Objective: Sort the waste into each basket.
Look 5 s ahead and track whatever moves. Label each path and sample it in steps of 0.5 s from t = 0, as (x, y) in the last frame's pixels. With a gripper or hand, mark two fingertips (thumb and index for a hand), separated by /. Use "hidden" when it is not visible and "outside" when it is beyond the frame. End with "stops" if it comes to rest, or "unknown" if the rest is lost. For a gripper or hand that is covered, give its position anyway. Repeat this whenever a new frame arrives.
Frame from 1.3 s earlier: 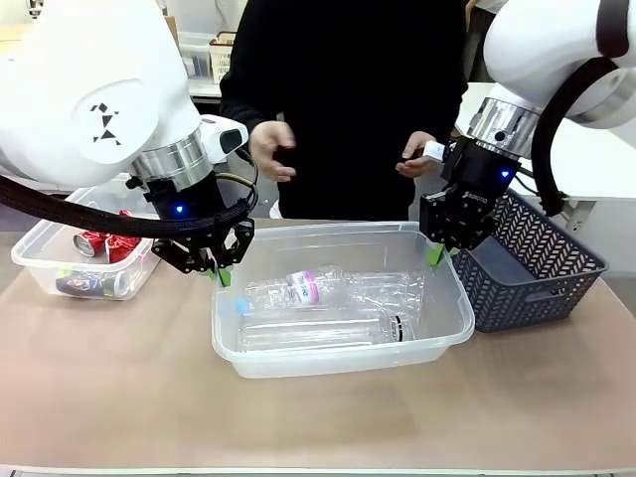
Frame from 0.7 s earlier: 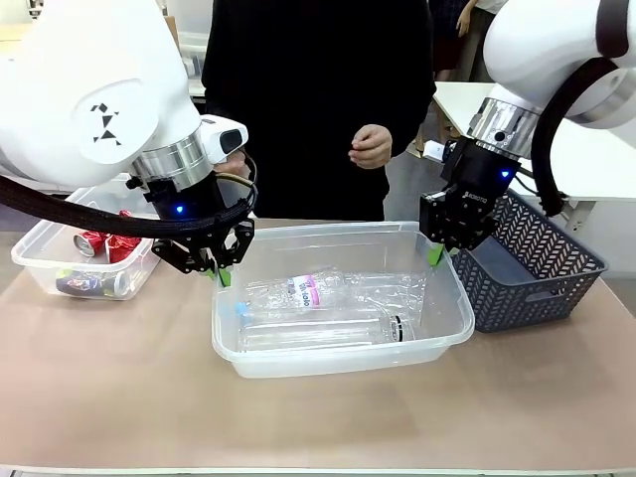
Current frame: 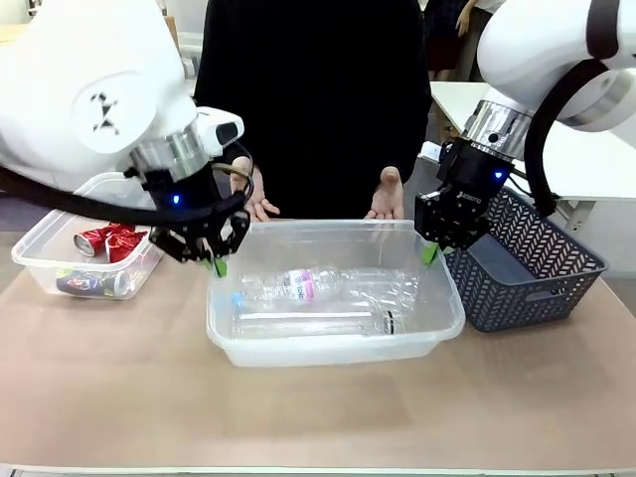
clear plastic bin: (334, 293) (298, 248) (298, 247) (297, 249) (301, 249) (309, 242) (311, 243) (309, 243) (310, 243) (307, 236) (286, 214)
blue-capped bottle with pink label: (290, 287) (272, 238) (271, 236) (270, 238) (275, 238) (283, 236) (284, 237) (281, 238) (283, 238) (281, 233) (285, 205)
clear bottle with black neck ring: (318, 325) (288, 265) (288, 263) (287, 265) (291, 265) (298, 258) (299, 259) (298, 259) (299, 259) (296, 252) (258, 214)
crumpled clear plastic bottle: (376, 289) (342, 252) (341, 250) (340, 252) (346, 252) (353, 245) (354, 246) (353, 246) (354, 246) (350, 241) (293, 224)
hand on the left: (237, 189)/(278, 212) (220, 179)/(250, 228) (219, 176)/(249, 226) (219, 179)/(247, 227) (228, 176)/(253, 227) (228, 179)/(260, 226) (233, 179)/(262, 227) (232, 179)/(261, 227) (233, 179)/(261, 227) (235, 176)/(261, 222) (239, 161)/(234, 182)
hand on the right: (390, 178)/(366, 219) (365, 192)/(346, 234) (364, 193)/(343, 233) (363, 195)/(342, 234) (368, 196)/(349, 234) (371, 189)/(355, 228) (372, 190)/(356, 228) (370, 190)/(355, 228) (372, 190)/(356, 228) (369, 185)/(353, 224) (348, 191)/(347, 233)
robot's left gripper: (223, 274)/(219, 275) (214, 217)/(211, 217) (216, 215)/(212, 215) (215, 217)/(211, 217) (229, 213)/(211, 213) (244, 199)/(203, 197) (256, 197)/(211, 193) (255, 197)/(210, 193) (255, 197)/(210, 193) (224, 194)/(176, 191) (109, 123)/(112, 157)
robot's right gripper: (430, 263)/(426, 262) (389, 236)/(386, 234) (391, 237)/(387, 235) (391, 237)/(387, 235) (414, 233)/(380, 216) (426, 216)/(395, 194) (427, 214)/(390, 190) (429, 213)/(392, 189) (429, 213)/(392, 189) (504, 201)/(483, 155) outside

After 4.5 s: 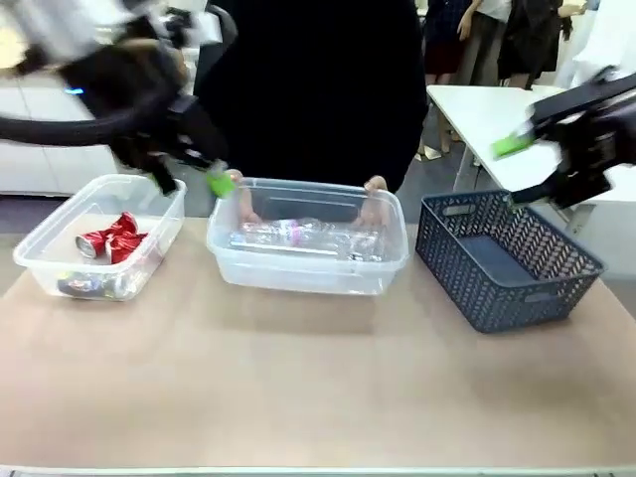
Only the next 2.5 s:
clear plastic bin: (307, 236) (286, 214) (254, 224) (219, 243) (212, 246) (212, 246)
blue-capped bottle with pink label: (281, 233) (285, 205) (271, 216) (253, 237) (249, 241) (249, 241)
clear bottle with black neck ring: (296, 252) (258, 214) (234, 218) (214, 233) (210, 236) (210, 236)
crumpled clear plastic bottle: (350, 241) (293, 224) (258, 235) (228, 253) (222, 256) (222, 256)
hand on the left: (235, 176)/(261, 222) (239, 161)/(234, 182) outside outside outside outside
hand on the right: (369, 185)/(353, 224) (348, 191)/(347, 233) (350, 192)/(350, 220) (358, 191)/(355, 201) outside outside
robot's left gripper: (224, 194)/(176, 191) (109, 123)/(112, 157) (126, 140)/(125, 171) (116, 137)/(115, 168) stops
robot's right gripper: (504, 201)/(483, 155) outside (623, 151)/outside (630, 151)/outside stops

